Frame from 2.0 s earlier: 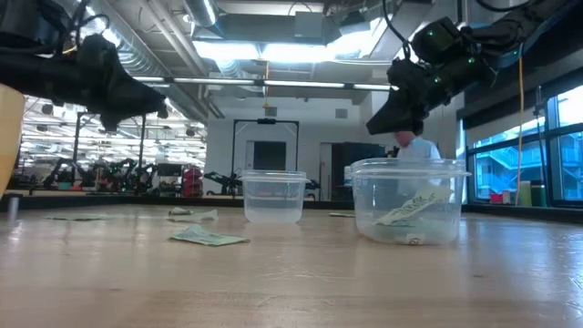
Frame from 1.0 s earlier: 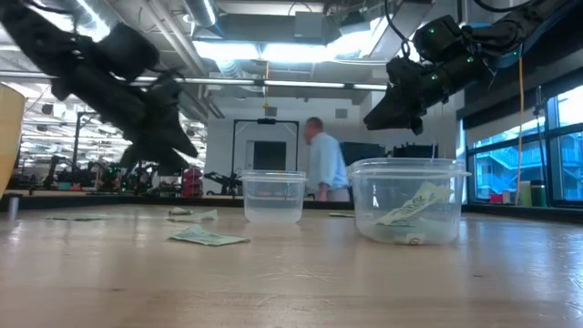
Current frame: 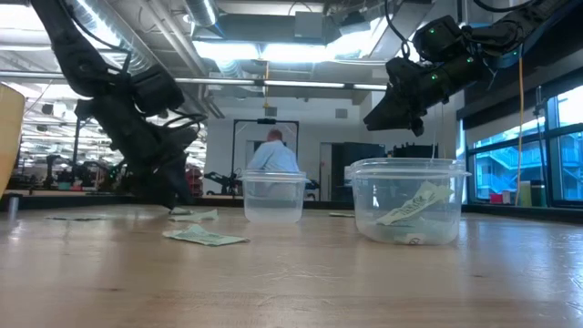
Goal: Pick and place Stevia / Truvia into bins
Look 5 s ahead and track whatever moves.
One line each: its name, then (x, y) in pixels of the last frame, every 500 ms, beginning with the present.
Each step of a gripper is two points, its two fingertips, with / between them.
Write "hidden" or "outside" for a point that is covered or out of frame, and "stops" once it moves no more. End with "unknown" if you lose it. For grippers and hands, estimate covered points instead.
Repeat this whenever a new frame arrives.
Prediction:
green sweetener packet: (180, 211) (181, 211) (180, 212) (204, 178) (248, 135) (267, 154) (268, 172) (271, 190) (277, 207) (276, 214) (276, 214)
robot's left gripper: (177, 215)/(188, 207) (170, 219)/(178, 213) (170, 219)/(173, 217) (201, 170)/(201, 169) (242, 116)/(242, 116) (265, 138)/(265, 138) (264, 162)/(264, 162) (263, 163)/(264, 159) (235, 105)/(228, 96) (216, 133)/(206, 119) (214, 168)/(204, 157)

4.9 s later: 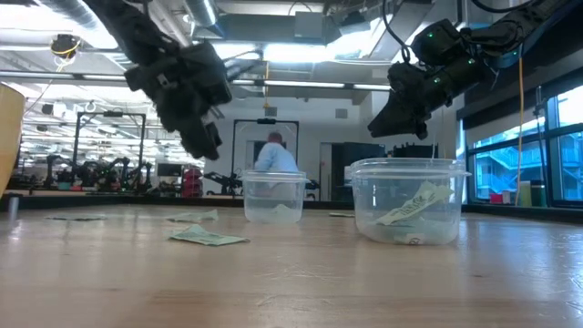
green sweetener packet: (194, 217) (194, 217) (194, 217) (194, 217) (193, 217) (189, 217) (188, 213) (210, 192) (251, 135) (267, 140) (269, 178)
robot's left gripper: (216, 158)/(207, 146) (231, 175)/(220, 167) (222, 208)/(210, 201) (216, 218)/(205, 212) (205, 221)/(197, 216) (200, 221)/(199, 220) (201, 215)/(201, 215) (222, 172)/(222, 172) (261, 112)/(261, 112) (277, 119)/(277, 119) (273, 157)/(273, 157)
robot's right gripper: (369, 128)/(372, 134) (369, 128)/(372, 134) (369, 128)/(372, 134) (369, 128)/(373, 134) (369, 129)/(373, 134) (369, 129)/(373, 134) (370, 129)/(373, 134) (370, 129)/(373, 134) (371, 131)/(374, 136) (374, 135)/(376, 139) (377, 139)/(380, 143)

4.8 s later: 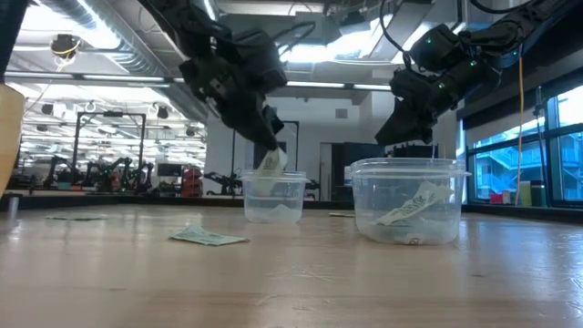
green sweetener packet: (270, 172) (268, 189) (267, 205) (266, 215) (266, 215) (266, 215) (271, 215) stops
green sweetener packet: (207, 237) (207, 237) (207, 237) (207, 237) (207, 237) (207, 237) (207, 237) (203, 236) (183, 222) (211, 205) (256, 193)
robot's left gripper: (275, 148)/(275, 148) (272, 173)/(272, 173) (280, 145)/(276, 141) (252, 120)/(242, 113) (228, 150)/(222, 141) (207, 206)/(200, 199) (195, 234)/(185, 227) (187, 236)/(182, 233) (157, 217)/(157, 217) (247, 140)/(247, 140) (258, 164)/(258, 164)

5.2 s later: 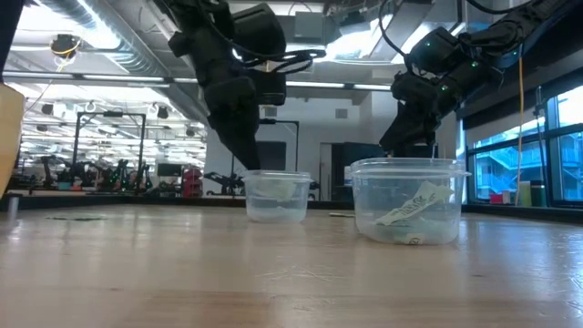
green sweetener packet: (273, 189) (268, 198) stops
robot's left gripper: (257, 173)/(257, 173) (260, 169)/(260, 168) (253, 131)/(253, 128) (164, 163)/(160, 161) (100, 186)/(94, 187) (116, 191)/(109, 192) (108, 201)/(98, 202) (94, 220)/(86, 223) (91, 222)/(85, 224) (90, 222)/(85, 224) (104, 216)/(101, 216)

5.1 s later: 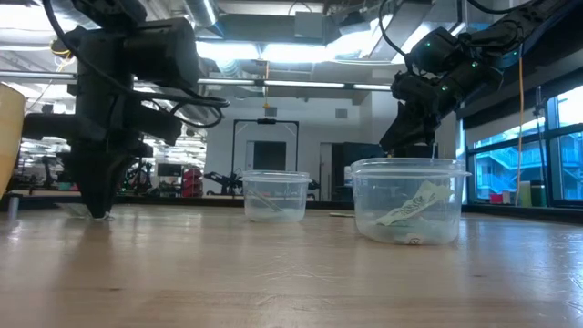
green sweetener packet: (85, 212) (85, 212) (103, 203) (184, 159) (260, 144) (266, 175) (267, 192) (271, 204) stops
robot's left gripper: (104, 216)/(101, 216) (104, 215)/(102, 215) (111, 213)/(109, 214) (203, 154)/(202, 153) (280, 131)/(280, 131) (279, 174)/(279, 174) (289, 159)/(287, 160) (260, 54)/(259, 50) (219, 65)/(220, 62) (214, 81)/(215, 79) (214, 82)/(215, 79)
robot's right gripper: (381, 143)/(383, 148) (381, 143)/(383, 148) (381, 143)/(383, 148) (381, 143)/(383, 147) (380, 143)/(383, 147) (379, 141)/(382, 146) (378, 140)/(381, 144) (368, 121)/(367, 124) (364, 169)/(362, 170) (365, 211)/(365, 209) (366, 218)/(366, 217)

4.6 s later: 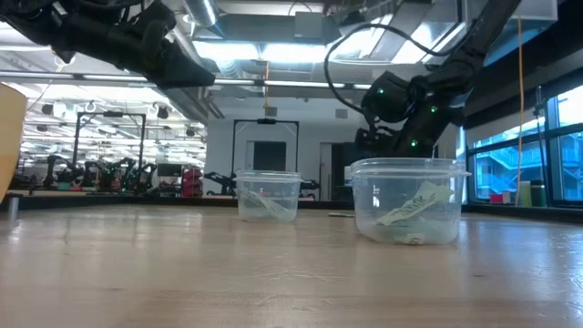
green sweetener packet: (344, 215) (343, 215) (343, 215) (345, 216) (347, 216) (347, 216) (347, 216) (348, 215) (350, 215) (351, 214) (359, 145)
robot's right gripper: (364, 213)/(364, 211) (367, 219)/(368, 218) (372, 221)/(372, 221) (374, 219)/(374, 219) (354, 198)/(354, 198) (349, 194)/(352, 196) (353, 213)/(356, 213) (353, 217)/(357, 218) (356, 219)/(357, 219) (353, 216)/(353, 216) (356, 150)/(356, 150)

